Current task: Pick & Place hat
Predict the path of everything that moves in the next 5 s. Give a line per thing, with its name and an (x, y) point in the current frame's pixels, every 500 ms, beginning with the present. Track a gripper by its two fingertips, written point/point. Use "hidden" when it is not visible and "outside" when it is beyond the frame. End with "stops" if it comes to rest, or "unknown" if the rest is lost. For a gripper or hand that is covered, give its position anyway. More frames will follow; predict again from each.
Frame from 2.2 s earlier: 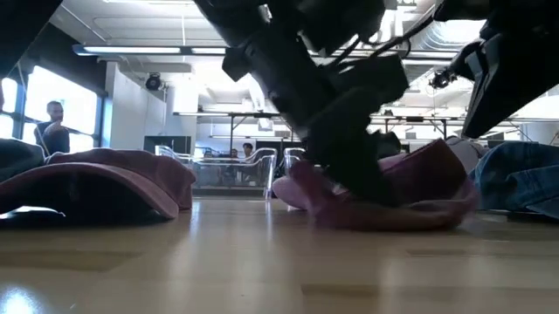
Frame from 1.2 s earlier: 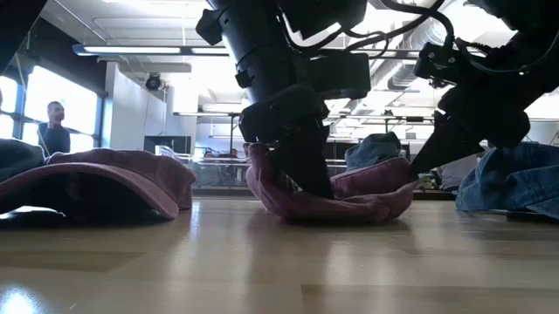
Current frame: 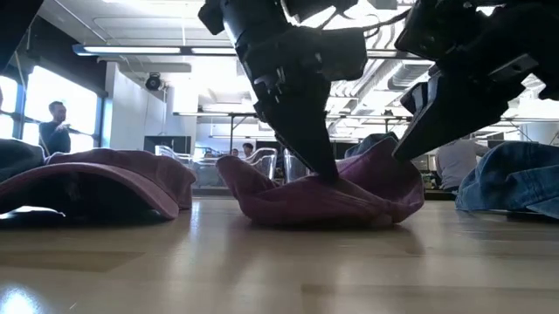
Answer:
pink baseball cap: (325, 188) (325, 189) (332, 190) (351, 189) (351, 189) (349, 188) (339, 180) (327, 175) (310, 173) stops
robot's left gripper: (329, 185)/(331, 183) (307, 171)/(311, 173) (292, 212)/(292, 213) (299, 123)/(293, 123) (299, 195)/(248, 226) (295, 195)/(293, 197) (312, 151)/(310, 152) (299, 162)/(298, 163) (276, 176)/(275, 176) (286, 170)/(285, 170) (257, 116)/(226, 119)
robot's right gripper: (400, 157)/(400, 157) (377, 177)/(377, 177) (415, 230)/(415, 230) (417, 194)/(417, 194) (411, 187)/(411, 187) (379, 160)/(379, 160) (384, 227)/(384, 227) (375, 191)/(375, 191) (386, 177)/(386, 177) (367, 180)/(367, 180) (356, 206)/(356, 206)

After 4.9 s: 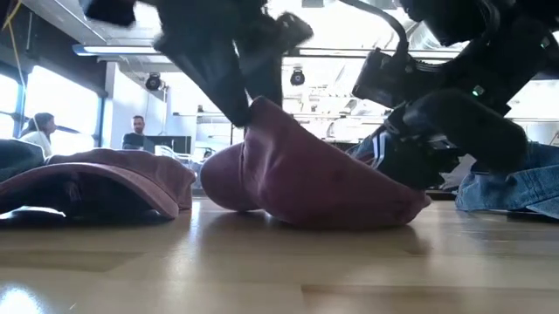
pink baseball cap: (311, 174) (310, 177) (362, 173) (348, 176) (334, 180) (325, 182) (328, 182) (350, 183) (371, 183) (378, 186) (378, 186)
pink baseball cap: (96, 184) (96, 184) (112, 187) stops
robot's left gripper: (274, 126)/(245, 129) (214, 165)/(197, 180) (282, 162)/(281, 176) (280, 151)/(279, 164) (276, 156)/(273, 168) (251, 113)/(249, 123) (201, 169)/(195, 178) (284, 139)/(285, 146) (268, 143)/(266, 150) (253, 109)/(251, 117) (274, 98)/(268, 104)
robot's right gripper: (355, 210)/(355, 210) (357, 142)/(357, 142) (362, 156)/(362, 156) (379, 130)/(379, 130) (391, 193)/(391, 193) (349, 122)/(349, 122) (367, 135)/(368, 133) (415, 121)/(410, 126) (425, 157)/(419, 157) (364, 146)/(345, 149) (497, 182)/(441, 166)

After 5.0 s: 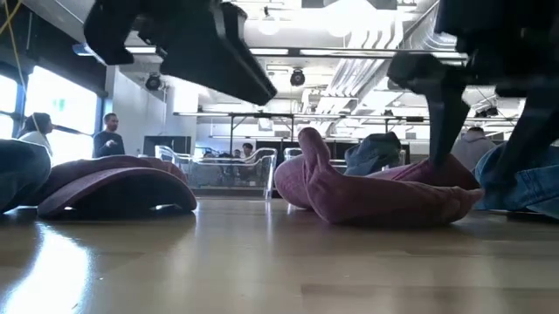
pink baseball cap: (378, 186) (369, 185) (304, 113) (293, 115) (281, 117) (271, 126) (264, 133) (261, 137) (257, 144) (252, 151) (250, 155)
robot's left gripper: (274, 98)/(268, 104) (245, 44)/(238, 49) outside outside (163, 1)/(156, 4) (163, 1)/(156, 4) (163, 1)/(156, 4) (163, 1)/(156, 4) (161, 4)/(153, 5) (157, 7)/(150, 6) (190, 36)/(186, 34)
robot's right gripper: (497, 182)/(441, 166) (431, 211)/(418, 204) (314, 48)/(314, 49) (276, 32)/(277, 33) (269, 60)/(270, 62) (268, 67)/(270, 68) (267, 89)/(269, 91) (263, 87)/(268, 92) (270, 65)/(277, 73) (347, 100)/(343, 109) (477, 97)/(466, 100)

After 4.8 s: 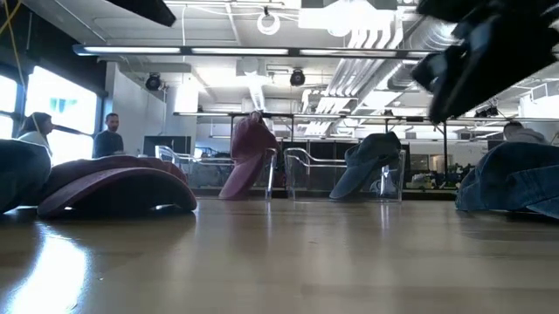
blue denim cap: (522, 180) (522, 180) (518, 180) (477, 160) (350, 85) (343, 88) (337, 92) (360, 143) (406, 163) (450, 173) (461, 174)
robot's left gripper: (175, 19)/(169, 17) (191, 53)/(186, 51) (190, 73)/(183, 75) (192, 71)/(186, 74) (194, 69)/(188, 72) (195, 68)/(190, 71) (206, 56)/(202, 59) (204, 65)/(198, 68) (204, 65)/(198, 68) (236, 63)/(228, 64) (342, 117)/(341, 119)
robot's right gripper: (449, 111)/(433, 118) (514, 98)/(503, 99) (557, 170)/(527, 164) (503, 146)/(498, 145) (386, 36)/(386, 37) (433, 151)/(428, 152) (361, 56)/(360, 55) (413, 165)/(411, 164) (493, 170)/(478, 178) outside/(521, 87) (489, 150)/(489, 152)

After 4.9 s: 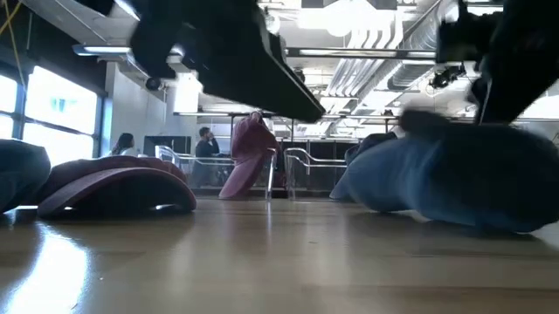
blue denim cap: (459, 175) (467, 171) (479, 194) (507, 161) (489, 189) (509, 193) (502, 196) (502, 196) (506, 196) (492, 198) (482, 199)
robot's left gripper: (324, 115)/(321, 118) (382, 82)/(385, 79) (414, 167)/(415, 167) (379, 140)/(378, 145) (449, 92)/(451, 91) (392, 116)/(395, 121) (499, 98)/(509, 98) (387, 194)/(393, 202) (390, 150)/(395, 158) (424, 151)/(431, 159) (435, 151)/(445, 157)
robot's right gripper: (484, 141)/(478, 148) (493, 140)/(488, 145) (510, 178)/(500, 184) outside/(552, 157) outside outside outside outside (554, 181)/(537, 181) (462, 157)/(455, 159) (489, 195)/(488, 195)

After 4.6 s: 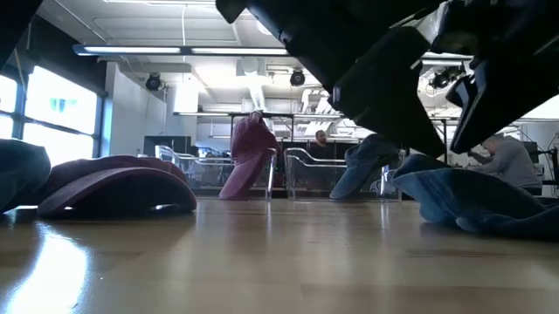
blue denim cap: (489, 199) (480, 200) (471, 200) (461, 193) (412, 187) (397, 187) (391, 187) (371, 156) (351, 97) (348, 102) (342, 144)
robot's left gripper: (430, 148)/(438, 156) (429, 158)/(438, 163) (385, 167)/(392, 175) (380, 132)/(385, 140) (345, 182)/(349, 192) (323, 115)/(326, 123) (246, 177)/(245, 189) (210, 212)/(207, 227) (212, 205)/(207, 222) (220, 200)/(216, 216) (220, 200)/(216, 217)
robot's right gripper: (461, 149)/(457, 151) (500, 207)/(498, 207) (479, 201)/(478, 201) (443, 139)/(443, 139) (523, 180)/(523, 180) (488, 130)/(487, 130) (452, 227)/(427, 213) (401, 171)/(399, 170) (353, 12)/(353, 12) (337, 54)/(337, 54) (342, 99)/(342, 99)

